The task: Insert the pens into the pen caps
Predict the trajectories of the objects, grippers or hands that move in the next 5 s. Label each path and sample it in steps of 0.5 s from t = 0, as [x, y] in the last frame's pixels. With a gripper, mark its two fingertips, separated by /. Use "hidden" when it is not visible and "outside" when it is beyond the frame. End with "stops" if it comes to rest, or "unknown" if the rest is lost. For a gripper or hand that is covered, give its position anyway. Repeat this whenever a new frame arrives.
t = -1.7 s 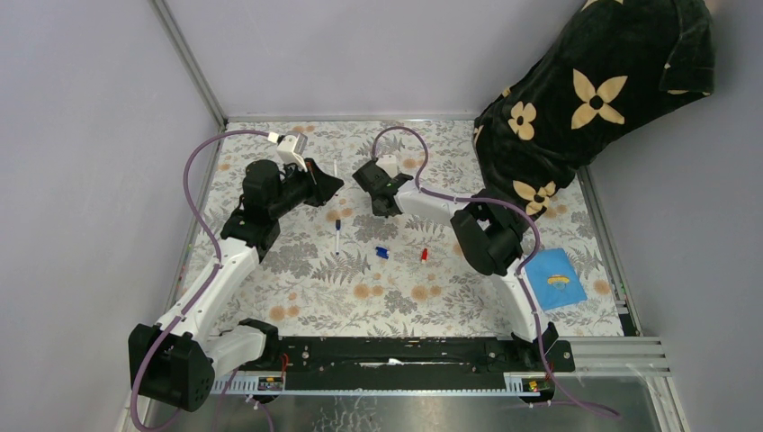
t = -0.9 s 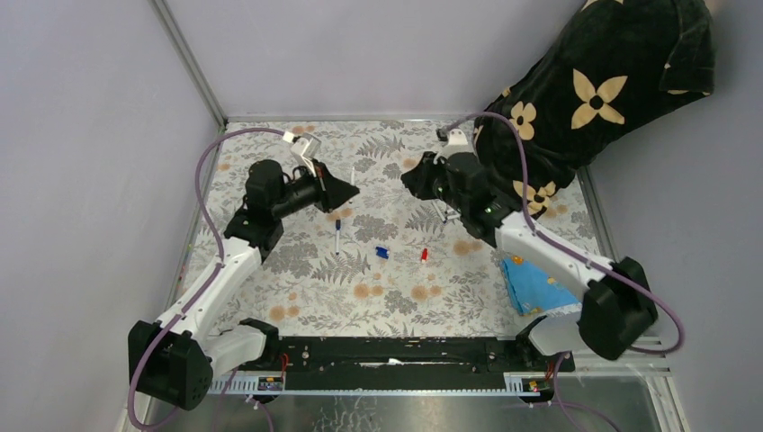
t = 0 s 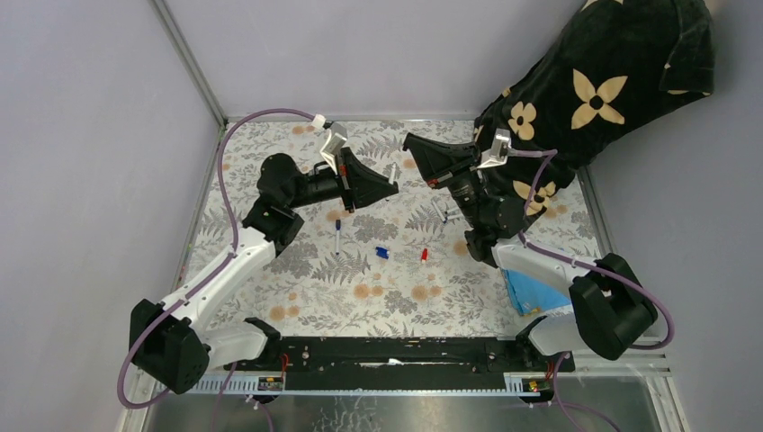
black pen cap: [407, 142] [397, 149] [394, 153] [393, 156] [391, 156] [390, 158] [390, 158] [390, 158] [391, 155] [390, 155] [389, 161]
robot's right gripper: [409, 137]/[410, 135] [399, 144]/[399, 141] [395, 149]/[395, 146] [394, 151]/[394, 149] stops

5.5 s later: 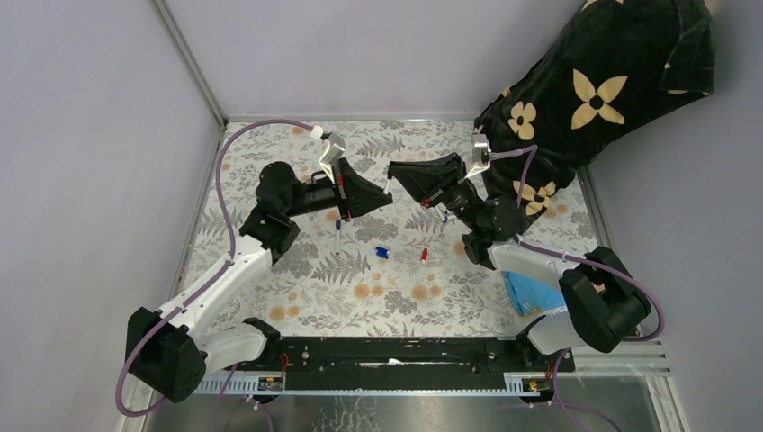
white pen with black tip: [385, 192] [385, 197] [386, 199] [384, 191] [378, 168] [376, 174] [377, 187] [380, 192] stops
black pen cap: [391, 171] [394, 174] [396, 177] [393, 170] [384, 147] [382, 156] [386, 167] [387, 177] hidden hidden hidden
robot's left gripper: [392, 193]/[392, 194] [391, 197]/[391, 198] [391, 198]/[392, 199] [391, 189]/[391, 190] [385, 163]/[385, 164] [383, 179]/[383, 181] [385, 190]/[385, 192] [389, 195]/[389, 197] [390, 193]/[390, 194] stops
robot's right gripper: [391, 167]/[391, 164] [393, 172]/[393, 170] [393, 176]/[394, 174] [382, 209]/[383, 207] [382, 240]/[382, 240] [399, 201]/[413, 180] [388, 171]/[405, 147] [381, 163]/[390, 151] [378, 163]/[381, 160] stops

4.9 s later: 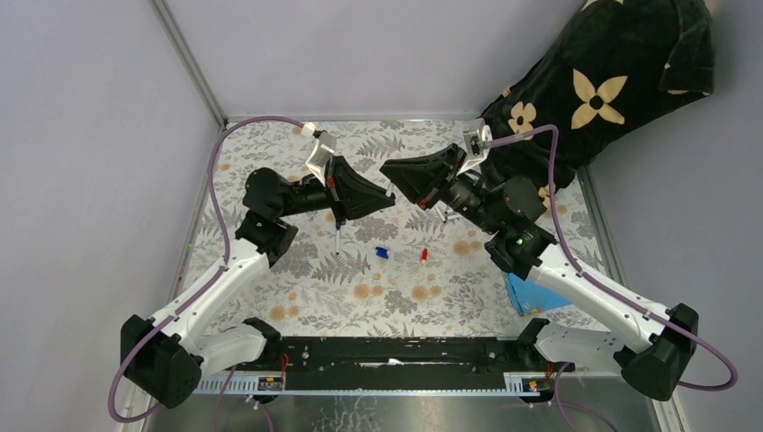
white pen with black tip: [387, 193] [375, 189] [352, 207] hidden [346, 236] stops
black pen cap: hidden [374, 168] [355, 192] hidden hidden hidden hidden [348, 222] stops
robot's left gripper: [395, 195]/[395, 196] [385, 197]/[385, 198] [353, 209]/[354, 209] [342, 240]/[343, 240] [345, 240]/[346, 240] [343, 239]/[349, 239] [344, 190]/[356, 189] [332, 176]/[350, 177] stops
robot's right gripper: [381, 167]/[383, 163] [384, 166]/[398, 147] [411, 212]/[433, 203] [415, 227]/[438, 221] [419, 230]/[442, 224] [420, 232]/[444, 226] [418, 231]/[443, 227] [423, 220]/[445, 215] [423, 206]/[438, 201] [431, 208]/[442, 204] [434, 207]/[436, 207]

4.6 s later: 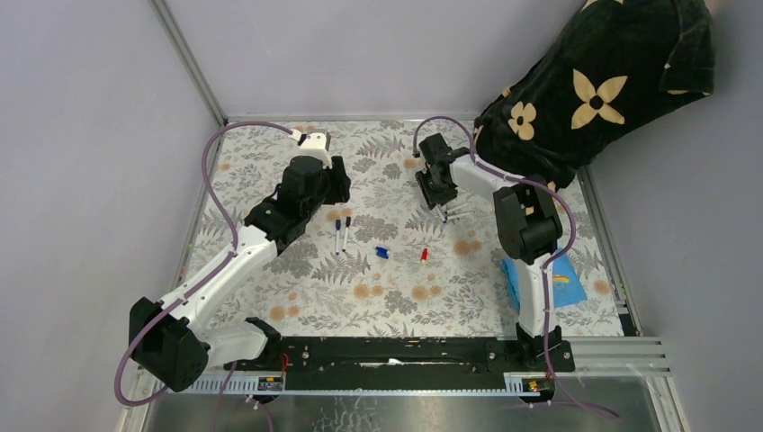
white pen with blue tip: [438, 210] [435, 211] [414, 191] [396, 182] [380, 181] [374, 185] hidden [360, 180] [337, 171] stops
robot's left gripper: [330, 179]/[349, 179] [332, 179]/[350, 180] [350, 183]/[370, 188] [364, 182]/[383, 190] [370, 185]/[383, 191] [375, 188]/[381, 192] [378, 190]/[379, 191] [370, 184]/[371, 184] [347, 173]/[348, 173] stops
robot's right gripper: [432, 208]/[441, 204] [432, 207]/[434, 207] [414, 184]/[415, 184] [389, 173]/[389, 173] [380, 171]/[380, 171] [376, 174]/[376, 174] [370, 181]/[371, 180] [379, 187]/[385, 184] [401, 224]/[411, 221] [386, 248]/[390, 246] [382, 250]/[382, 250]

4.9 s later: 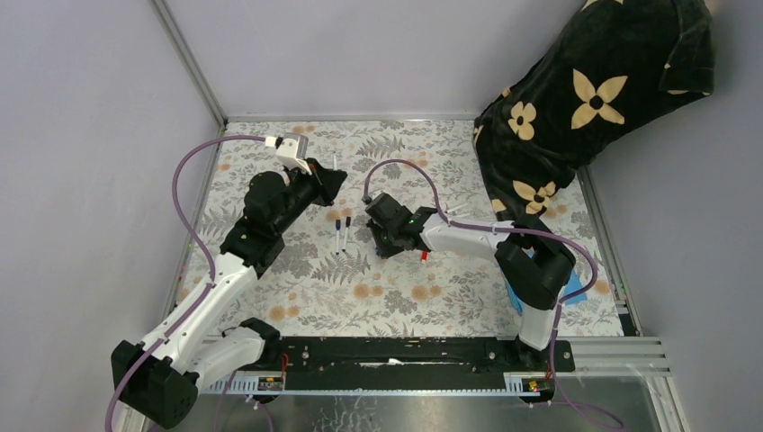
robot's right gripper: [381, 251]/[382, 251] [381, 247]/[381, 247] [382, 249]/[384, 249] [380, 249]/[386, 246] [380, 249]/[386, 246] [385, 250]/[391, 247] [388, 250]/[397, 245] [378, 251]/[387, 244] [377, 258]/[384, 248] [378, 260]/[382, 253] [379, 259]/[382, 254]

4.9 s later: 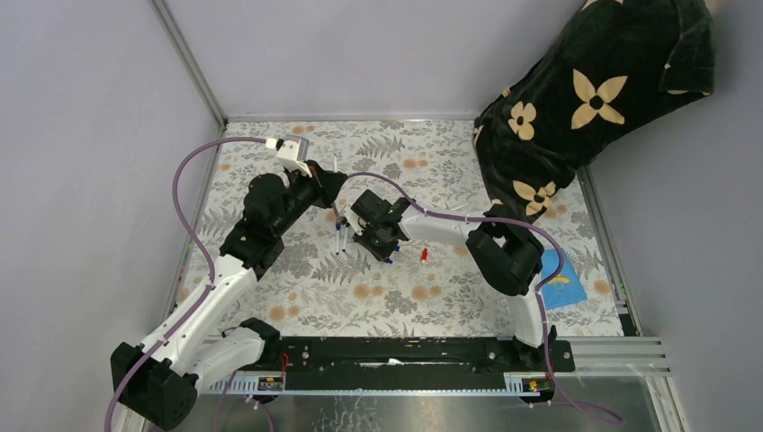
white pen with blue tip: [336, 172] [336, 172] [336, 172] [336, 172] [335, 172] [347, 164] [378, 169] [394, 181] [396, 189] stops
blue pen cap: [386, 259] hidden hidden hidden hidden [412, 202] [425, 186] [425, 172] [415, 167] [409, 167] [408, 168]
robot's left gripper: [344, 173]/[345, 173] [344, 173]/[345, 173] [344, 173]/[345, 173] [344, 173]/[345, 173] [343, 172]/[344, 173] [354, 172]/[356, 173] [395, 170]/[396, 170] [407, 189]/[408, 190] [408, 194]/[409, 196] stops
robot's right gripper: [379, 258]/[381, 255] [380, 262]/[385, 254] [382, 262]/[387, 255] [385, 264]/[387, 261] [379, 241]/[382, 239] [405, 207]/[408, 205] [429, 179]/[432, 178] [429, 166]/[431, 164] [415, 161]/[417, 158] [410, 164]/[412, 160] [409, 164]/[410, 161]

